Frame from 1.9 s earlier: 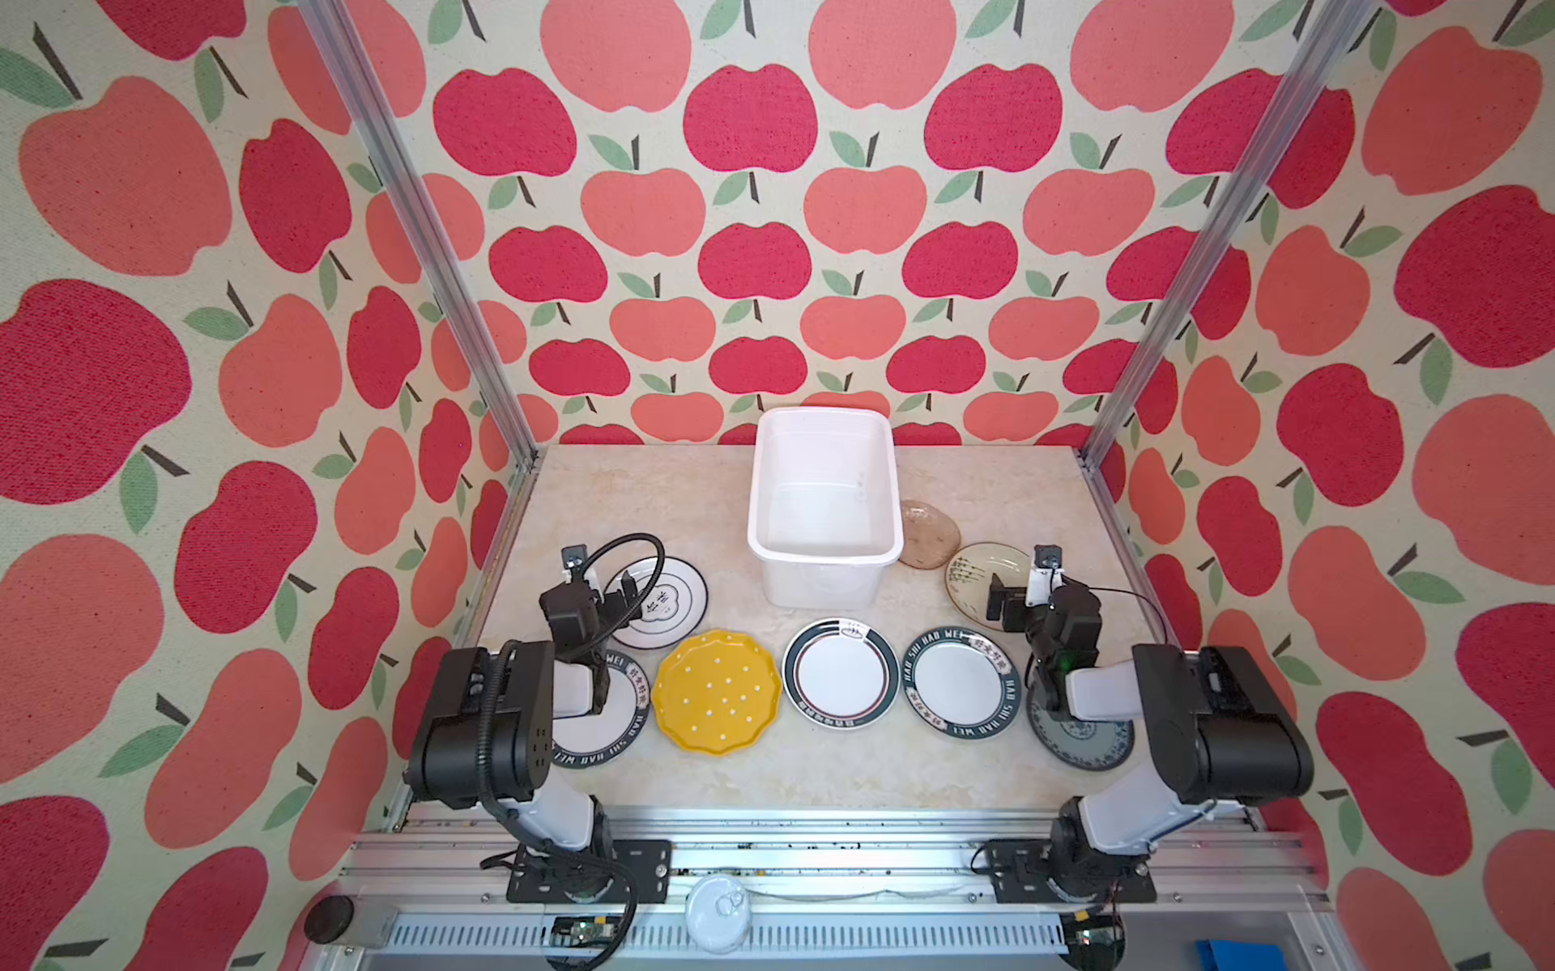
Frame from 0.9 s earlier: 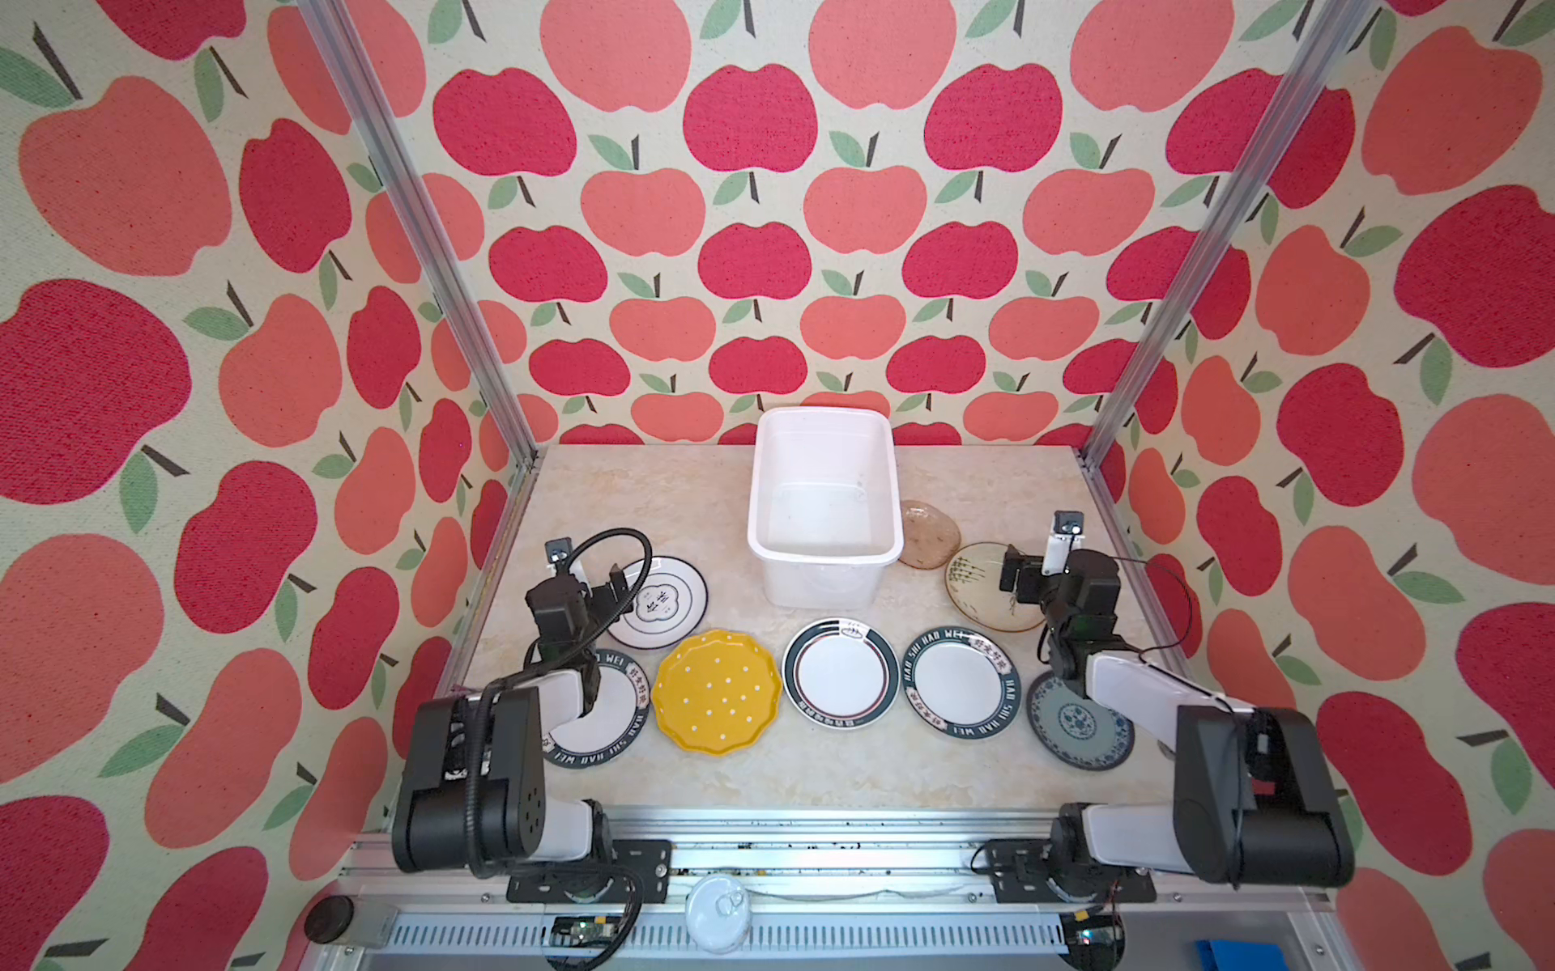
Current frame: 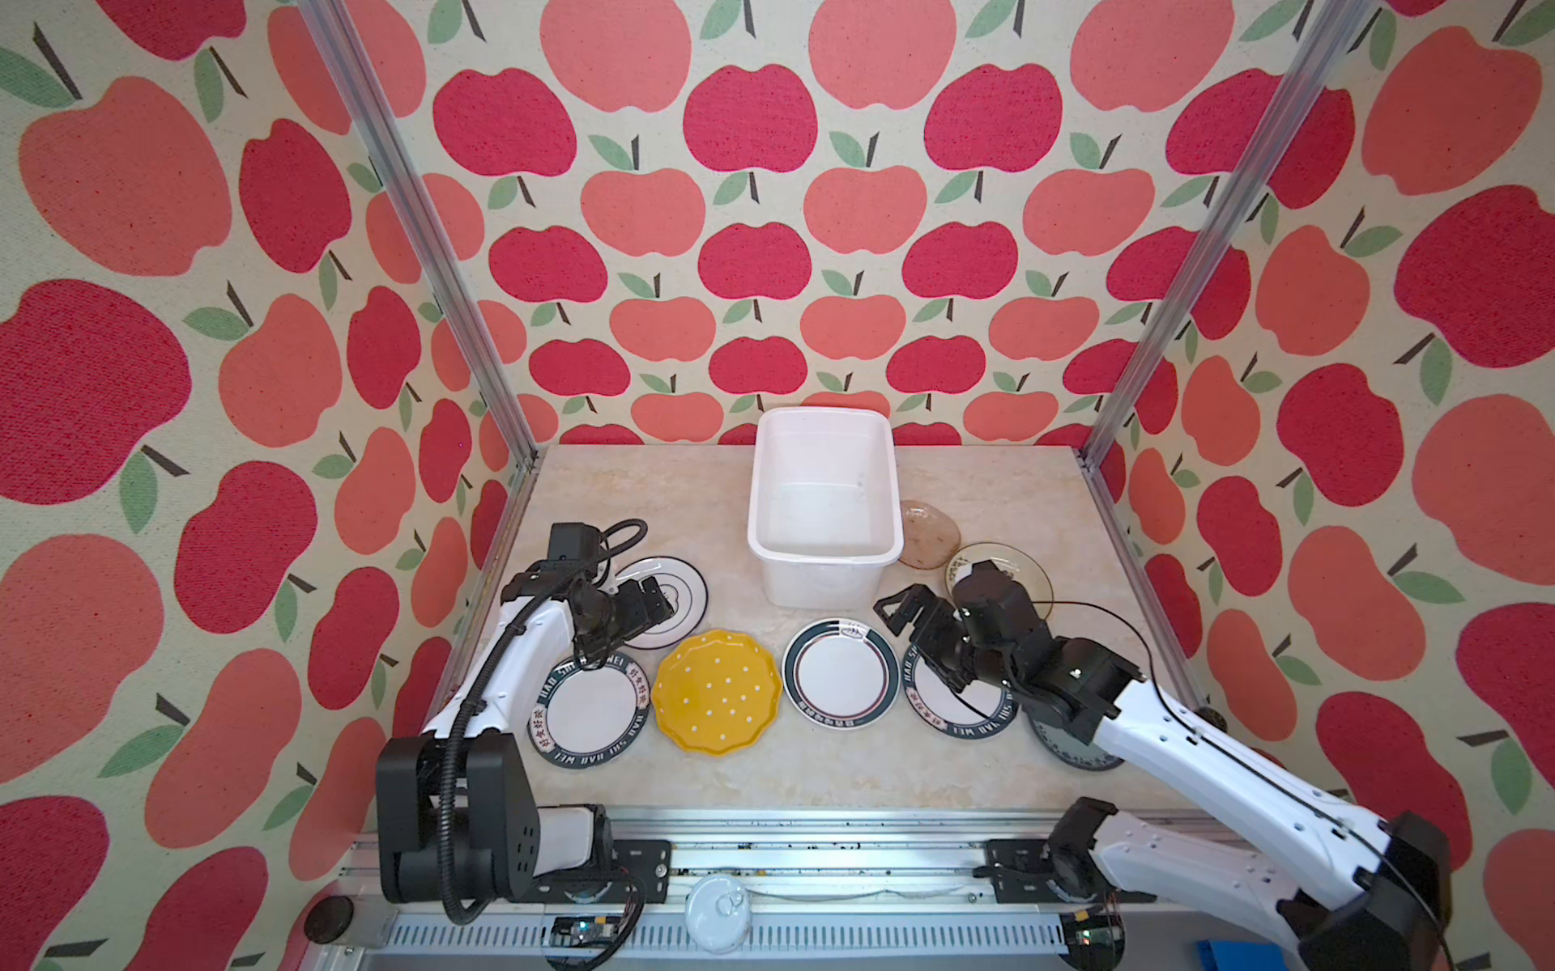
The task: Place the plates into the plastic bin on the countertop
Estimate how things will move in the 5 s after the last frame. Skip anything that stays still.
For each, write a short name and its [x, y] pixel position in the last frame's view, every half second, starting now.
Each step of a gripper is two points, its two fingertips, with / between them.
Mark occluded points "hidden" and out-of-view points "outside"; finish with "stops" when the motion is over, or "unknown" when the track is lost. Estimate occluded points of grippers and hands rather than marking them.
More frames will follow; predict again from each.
yellow dotted plate: [717, 689] [717, 689] [717, 689] [717, 689] [717, 689] [717, 688] [717, 682] [716, 674] [714, 668] [716, 654] [719, 649]
left gripper: [651, 580]/[673, 612] [650, 613]/[685, 626] [649, 646]/[697, 639] [650, 672]/[707, 651] [654, 669]/[709, 652] [657, 668]/[709, 653] stops
right gripper: [877, 604]/[897, 634] [828, 632]/[851, 663] [778, 660]/[806, 693] [738, 682]/[769, 716] [732, 681]/[764, 713] [729, 681]/[759, 709] [731, 681]/[756, 702] [734, 678]/[752, 695] [734, 673]/[749, 690] [726, 663]/[741, 682] [729, 662]/[742, 678]

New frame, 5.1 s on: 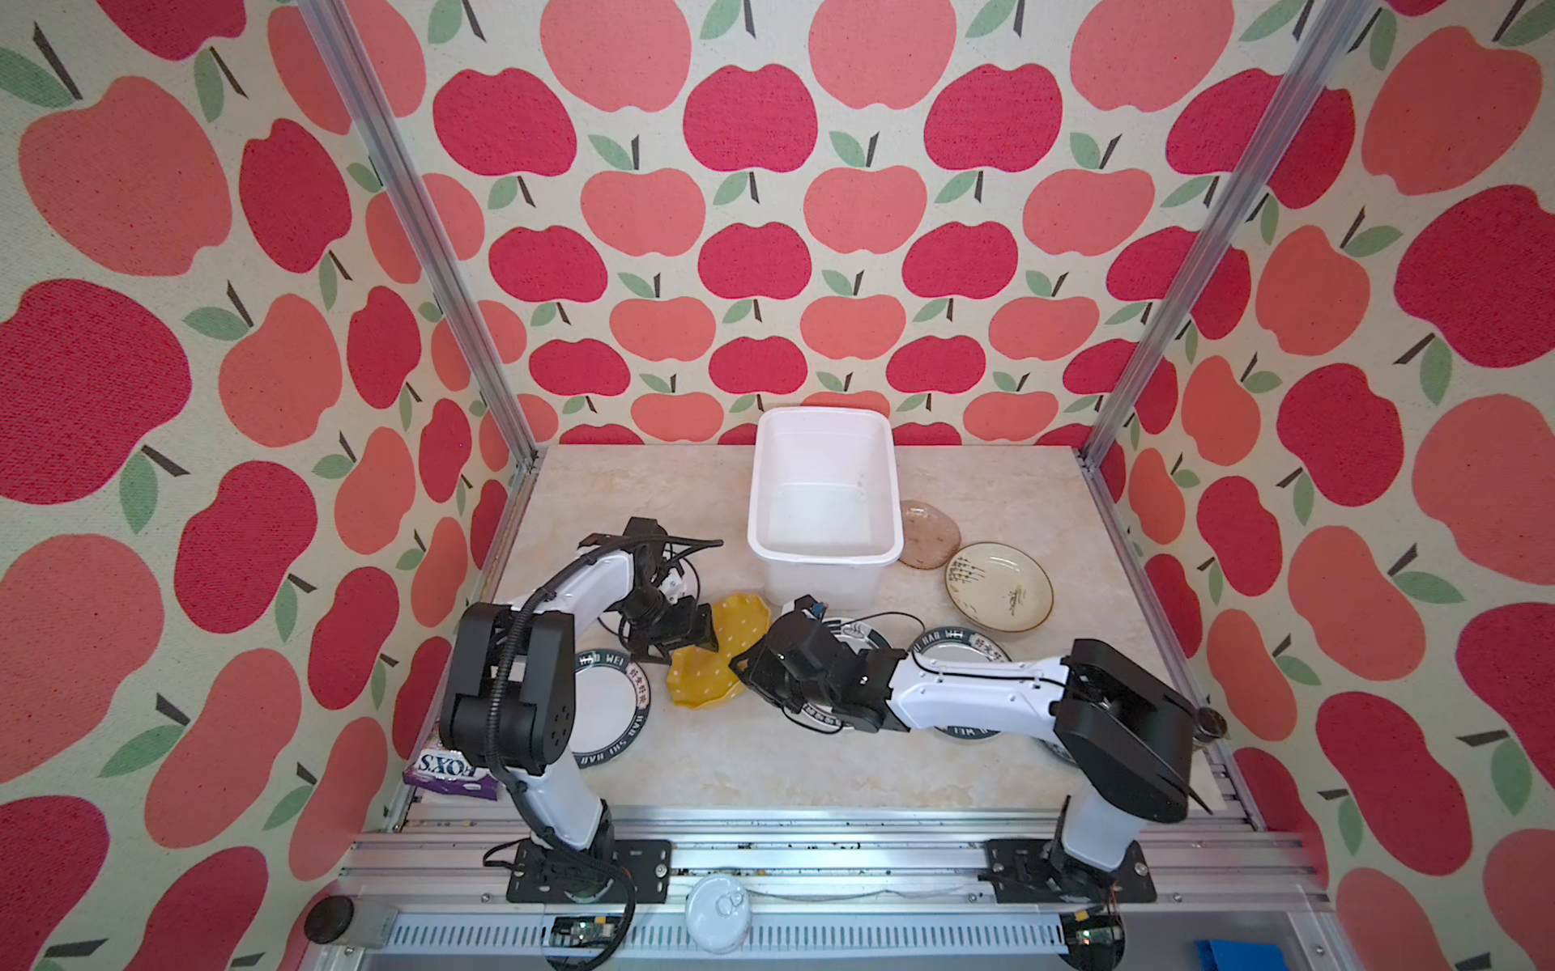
yellow dotted plate: [719, 648] [726, 660] [743, 654] [762, 638] [782, 625] [839, 538] [840, 474] [830, 460] [826, 466] [824, 483] [824, 498]
left gripper: [668, 660]/[717, 646] [675, 658]/[724, 641] [673, 574]/[702, 589] [655, 527]/[683, 557] [643, 512]/[672, 539] [681, 499]/[709, 528] [706, 500]/[731, 527] [713, 493]/[739, 519] stops
right gripper: [731, 663]/[743, 677] [746, 672]/[756, 685] [763, 667]/[773, 678] [788, 650]/[798, 660] [817, 633]/[825, 643] [863, 551]/[871, 561] [855, 491]/[862, 500] [833, 467]/[841, 479] [817, 465]/[824, 477] [808, 481]/[817, 491] [805, 491]/[814, 501]

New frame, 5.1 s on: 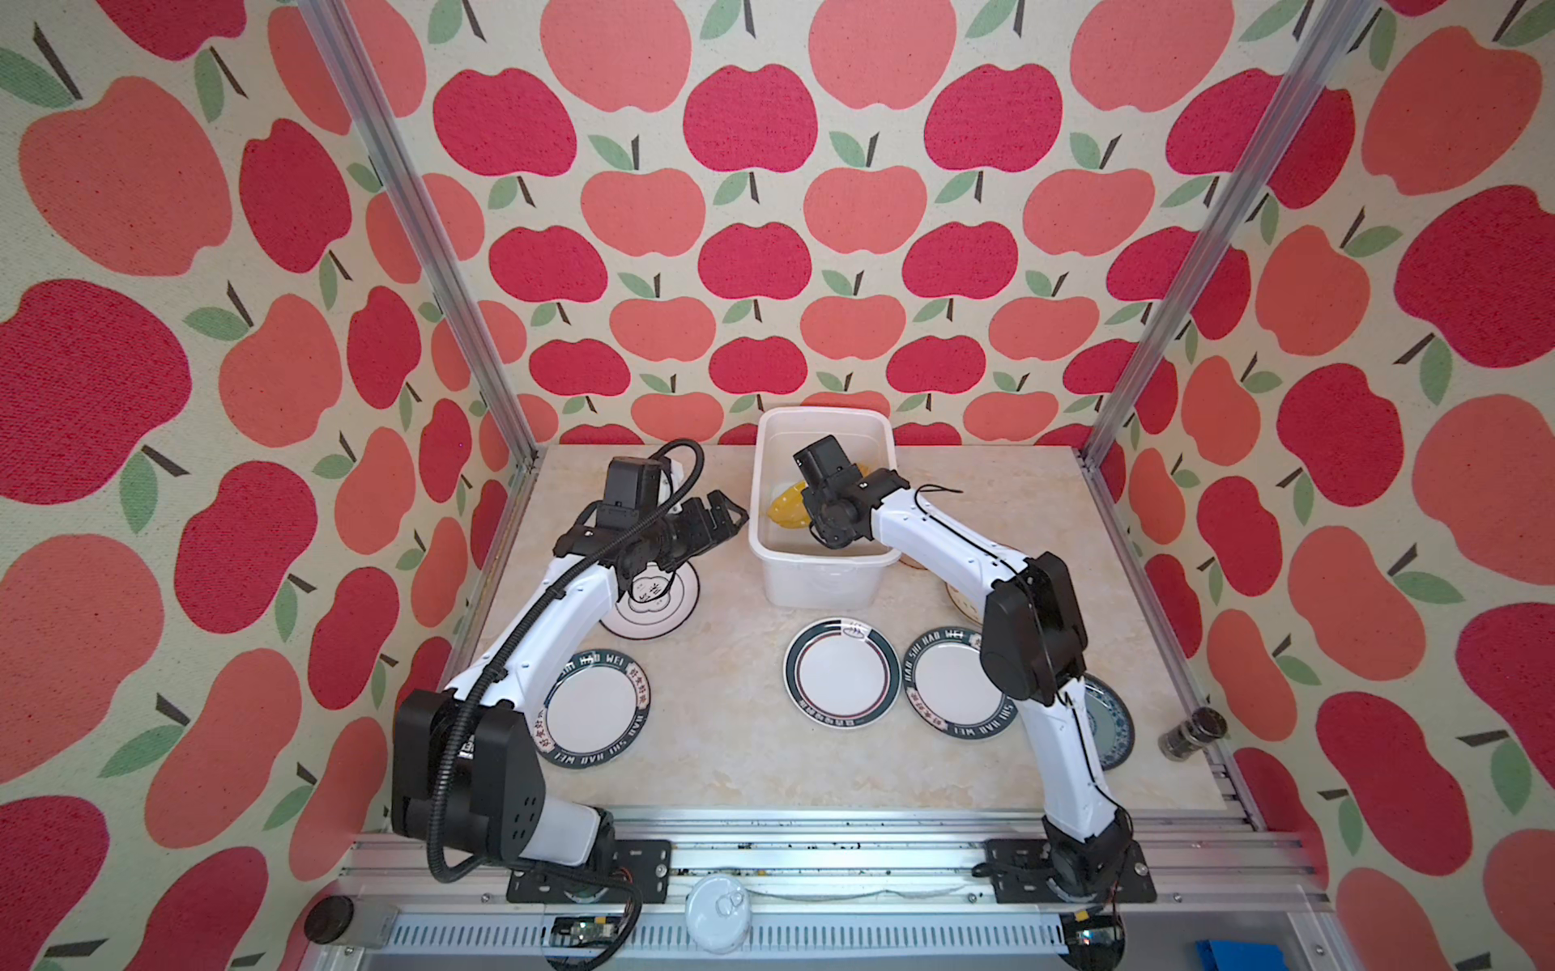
left gripper: [722, 490]/[746, 515] [722, 494]/[746, 519] [718, 496]/[743, 520] [711, 497]/[737, 522] [705, 498]/[732, 522] [699, 498]/[726, 522] [689, 500]/[717, 523] [683, 511]/[715, 535] [683, 530]/[716, 557] [683, 546]/[715, 572] [686, 548]/[717, 575]
right gripper: [804, 493]/[814, 502] [803, 500]/[812, 510] [797, 502]/[809, 514] [789, 504]/[805, 521] [787, 502]/[808, 524] [787, 499]/[812, 526] [785, 484]/[813, 509] [812, 462]/[835, 483] [862, 464]/[872, 488] [873, 476]/[876, 500] [877, 485]/[880, 509]

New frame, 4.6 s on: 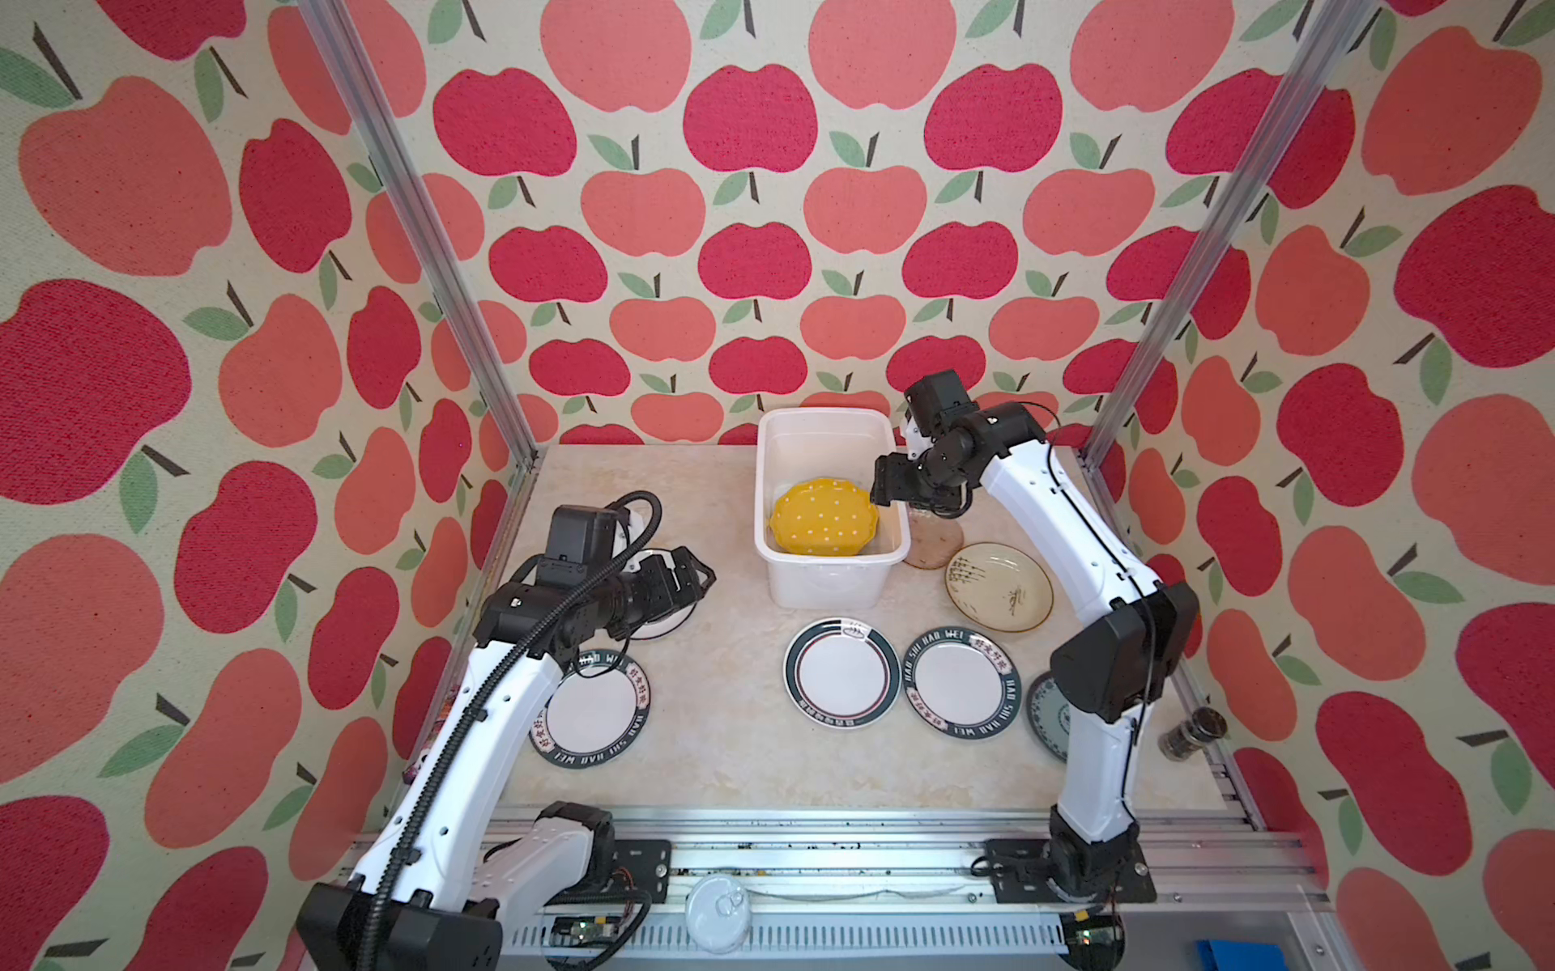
yellow dotted plate: [824, 519] [824, 519] [824, 519] [804, 521] [789, 528] stops
white plastic bin: [831, 505] [830, 505] [829, 505] [807, 506] [794, 514] [782, 519] stops
left gripper: [683, 549]/[714, 575] [686, 547]/[718, 575] [690, 546]/[722, 575] [692, 546]/[724, 575] [692, 546]/[724, 575] [693, 542]/[728, 569] [735, 544]/[772, 565] [833, 617]/[865, 626] [904, 689]/[931, 683] [905, 698]/[937, 690] [910, 702]/[941, 692]
right gripper: [875, 478]/[877, 502] [877, 487]/[881, 511] [880, 495]/[884, 519] [860, 496]/[867, 520] [845, 502]/[852, 527] [839, 508]/[846, 534] [889, 523]/[891, 546] [951, 607]/[966, 637] [984, 673]/[1014, 713] [988, 687]/[1013, 734] [990, 693]/[1004, 734]

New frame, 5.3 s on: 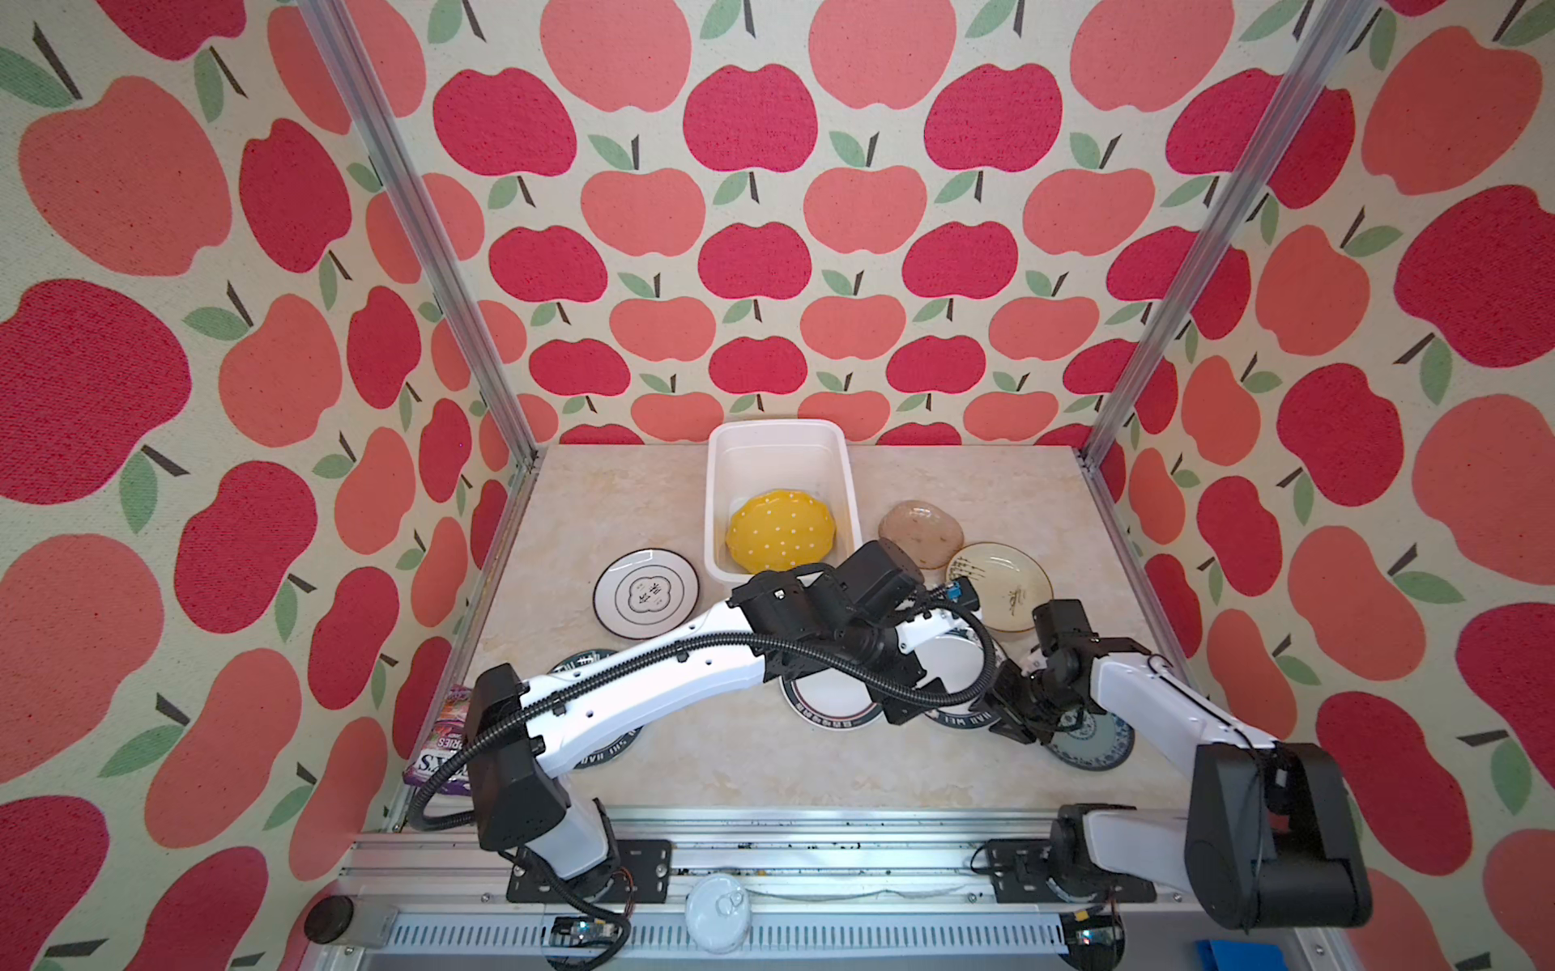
white plate with green lettered rim: [952, 675] [950, 670] [943, 668] [941, 664] [939, 661] [936, 656] [921, 651] [914, 648] [911, 648] [894, 643] [882, 641]
white plate with dark striped rim: [838, 672] [836, 672] [821, 677] [821, 677] [820, 677] [817, 675] [792, 677] [780, 687] stops
left gripper: [914, 702]/[945, 692] [914, 702]/[948, 692] [914, 704]/[948, 692] [914, 704]/[948, 692] [914, 705]/[948, 692] [914, 706]/[948, 694] [914, 706]/[948, 694] [911, 706]/[945, 694] [901, 706]/[933, 694] [894, 677]/[926, 660] [860, 624]/[887, 636]
right gripper: [986, 697]/[996, 728] [982, 711]/[991, 726] [982, 704]/[991, 716] [980, 694]/[988, 706] [975, 679]/[982, 692] [970, 657]/[977, 669] [950, 643]/[957, 655] [943, 641]/[950, 653] [948, 658]/[955, 670] [923, 646]/[930, 658] [901, 641]/[911, 653]

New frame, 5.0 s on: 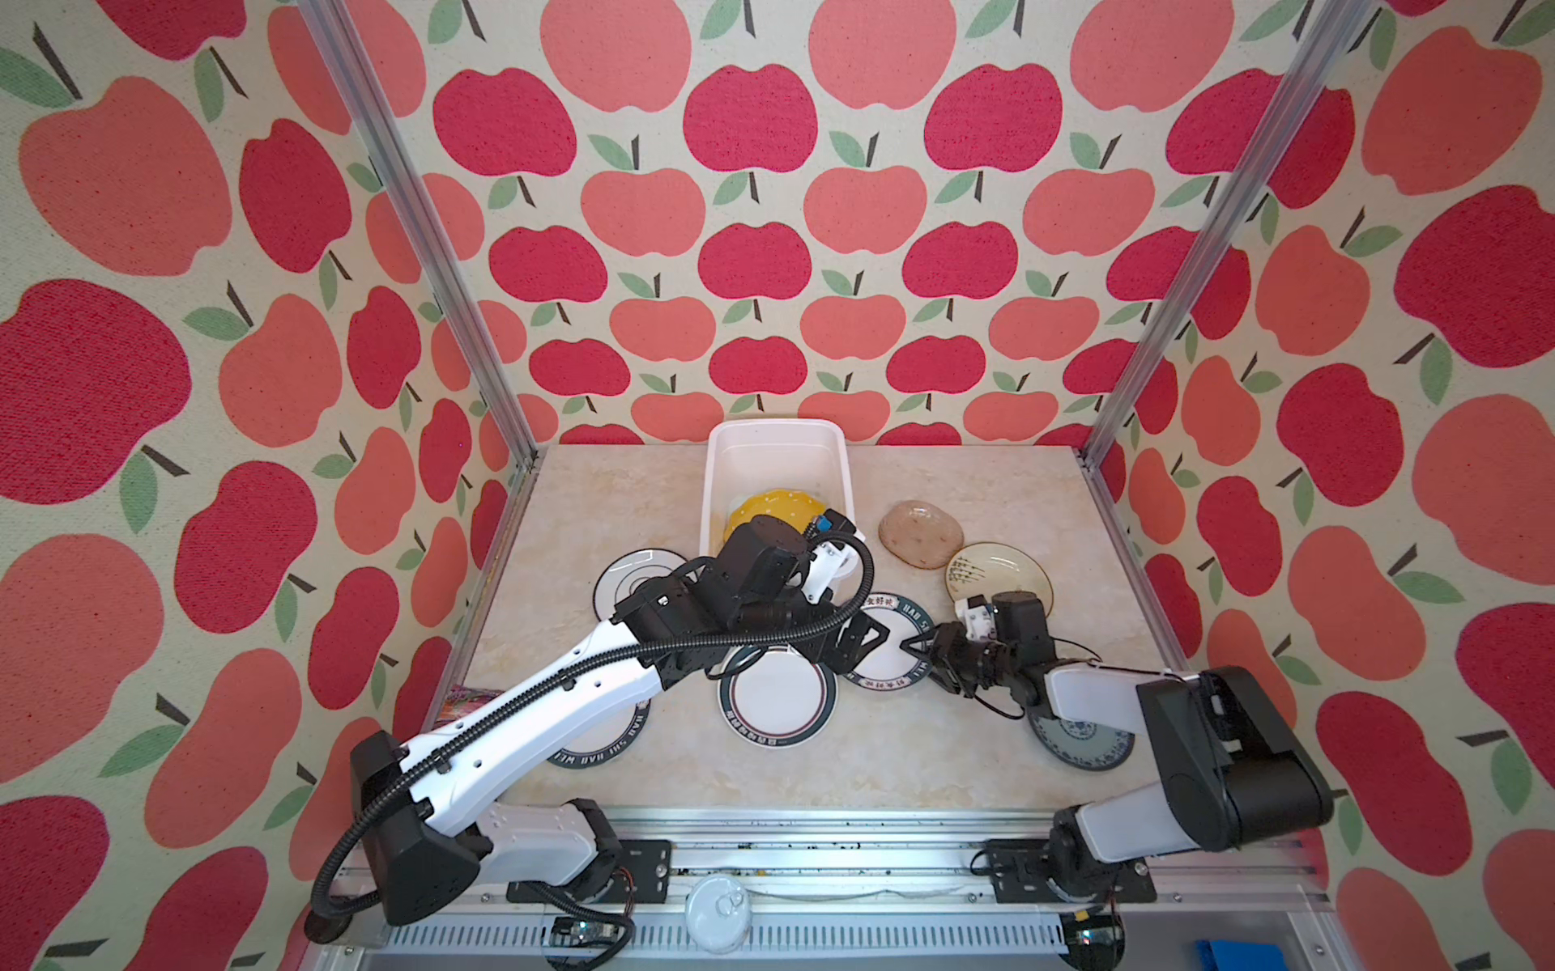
white plate with green lettered rim: [882, 641] [887, 636] [933, 609] [924, 507] [832, 469] [767, 445] [764, 471] [769, 498] [773, 507] stops
left gripper: [860, 624]/[887, 636] [845, 612]/[875, 624] [775, 563]/[812, 573] [688, 522]/[729, 525] [651, 512]/[696, 514] [638, 507]/[685, 510] [633, 515]/[681, 518] stops
right gripper: [901, 641]/[911, 653] [918, 646]/[926, 655] [967, 619]/[974, 629] [958, 523]/[965, 533] [852, 481]/[859, 492] [769, 444]/[776, 456] [740, 464]/[749, 474] [732, 488]/[742, 498] [733, 494]/[743, 504] stops

